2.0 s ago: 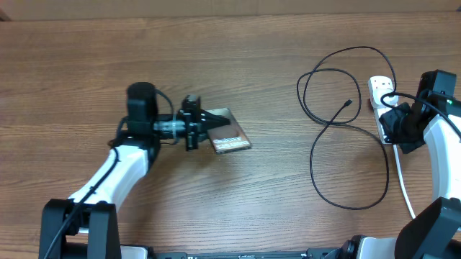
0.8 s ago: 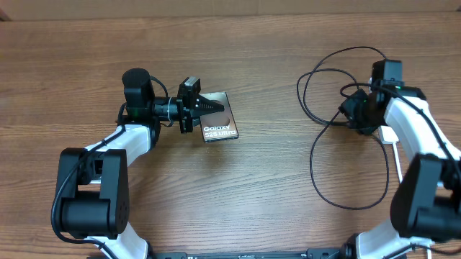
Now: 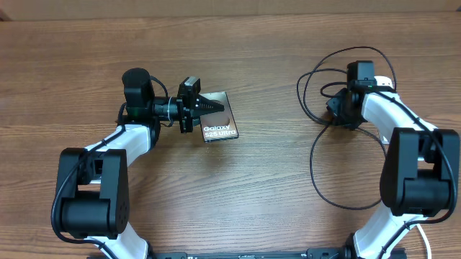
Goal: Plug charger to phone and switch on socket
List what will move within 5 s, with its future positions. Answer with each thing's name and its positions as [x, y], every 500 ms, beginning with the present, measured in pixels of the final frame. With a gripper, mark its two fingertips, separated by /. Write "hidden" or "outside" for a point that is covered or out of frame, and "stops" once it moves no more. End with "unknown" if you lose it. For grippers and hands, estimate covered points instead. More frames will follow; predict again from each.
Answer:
Galaxy smartphone: [218, 117] [218, 117] [217, 105] [227, 97] [236, 96] [238, 96] [238, 95] stops
black charging cable: [344, 121] [341, 120] [341, 121] [338, 127] [330, 131] stops
robot's left gripper: [223, 110]/[223, 110] [223, 110]/[223, 109] [223, 107]/[223, 107] [231, 85]/[231, 85] [245, 91]/[245, 90] [244, 88]/[244, 88] stops
robot's right gripper: [334, 110]/[341, 118] [330, 114]/[330, 114] [319, 105]/[319, 105] [298, 155]/[298, 155] [258, 169]/[258, 169] [250, 156]/[250, 156] [248, 153]/[248, 153] [246, 152]/[246, 152] [244, 154]/[244, 154] [247, 151]/[247, 151] [256, 140]/[256, 140]

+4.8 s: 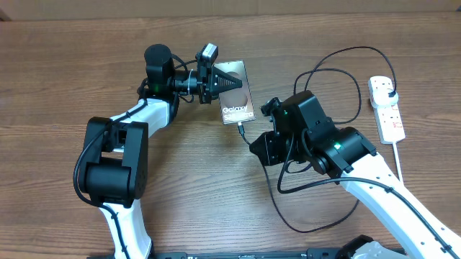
Galaxy smartphone: [234, 92] [235, 97] [220, 89] [207, 82] [207, 82] [207, 82] [207, 82] [207, 83] [207, 85] [219, 89] [232, 93]
robot's left gripper: [242, 85]/[242, 85] [243, 90]/[243, 90] [214, 75]/[214, 74] [211, 74]/[211, 74] [211, 74]/[211, 74] [211, 74]/[211, 74] [212, 74]/[211, 74] [212, 75]/[211, 75] [212, 77]/[212, 76] [230, 82]/[230, 81] [239, 86]/[239, 86]
robot's right gripper: [254, 146]/[254, 146] [254, 140]/[254, 140] [275, 159]/[275, 159] [267, 158]/[271, 157] [255, 157]/[287, 153] [263, 157]/[296, 156] [267, 157]/[291, 157] [277, 154]/[277, 153] [264, 159]/[264, 159] [248, 168]/[248, 168] [237, 161]/[237, 161]

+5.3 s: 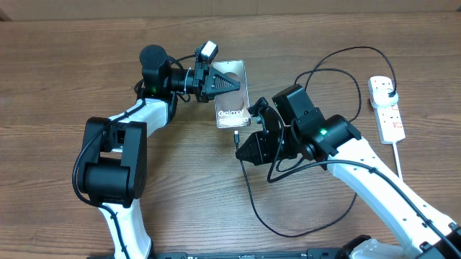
robot's right gripper: [239, 155]/[239, 155] [236, 154]/[236, 154] [240, 149]/[240, 149] [238, 153]/[238, 153] [238, 150]/[238, 150] [238, 150]/[238, 150] [237, 147]/[237, 147] [241, 139]/[241, 139] [240, 142]/[247, 141] [234, 148]/[252, 140] [233, 150]/[248, 145]

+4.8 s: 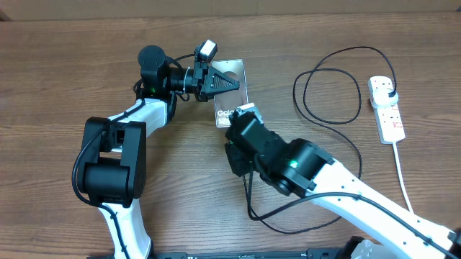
Galaxy smartphone: [230, 93] [230, 93] [230, 93] [230, 91] [227, 85] [239, 91] [245, 99] [246, 110] [248, 120] [246, 124] [245, 126]
robot's left gripper: [238, 86]/[238, 86] [238, 86]/[238, 86] [239, 85]/[239, 85] [239, 84]/[238, 84] [236, 78]/[236, 78] [243, 82]/[243, 82] [288, 74]/[288, 74] [263, 101]/[263, 101] [254, 117]/[254, 117] [248, 120]/[251, 119] [246, 122]/[254, 120]
robot's right gripper: [231, 150]/[250, 143] [238, 146]/[242, 145] [237, 144]/[237, 144] [236, 141]/[236, 141] [235, 134]/[235, 134] [236, 130]/[250, 126] [314, 122]/[344, 121] [334, 129]/[366, 129] [316, 122]/[349, 123] [299, 103]/[336, 109] [306, 99]/[330, 110]

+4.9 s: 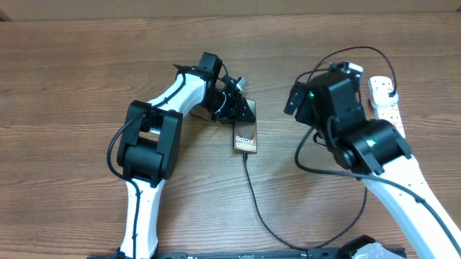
robot's left gripper: [246, 121]/[254, 119] [244, 123]/[253, 121] [241, 127]/[253, 124] [237, 126]/[260, 120] [222, 134]/[250, 126] [184, 117]/[217, 111] [108, 99]/[156, 86] [97, 109]/[147, 94] [107, 104]/[155, 90] stops
robot's right gripper: [296, 92]/[333, 105] [380, 117]/[380, 117] [412, 129]/[412, 129] [413, 126]/[413, 126] [413, 127]/[413, 127] [417, 121]/[417, 121] [406, 116]/[406, 117] [390, 110]/[390, 110] [391, 109]/[391, 109] [398, 105]/[398, 105] [394, 108]/[394, 108]

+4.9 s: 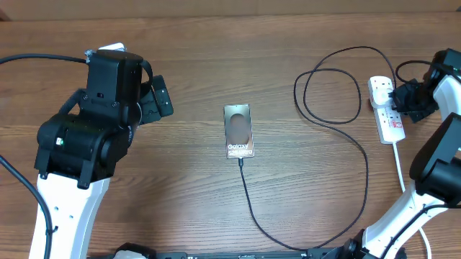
robot's left gripper: [110, 102]/[157, 90] [110, 102]/[157, 90] [103, 106]/[151, 92] [40, 142]/[91, 114] outside/[40, 210] outside outside outside outside outside [47, 202]/[83, 182]
robot's right gripper: [394, 107]/[394, 107] [383, 112]/[383, 112] [400, 80]/[400, 80] outside outside [452, 67]/[452, 67] [445, 106]/[445, 105] outside outside outside outside

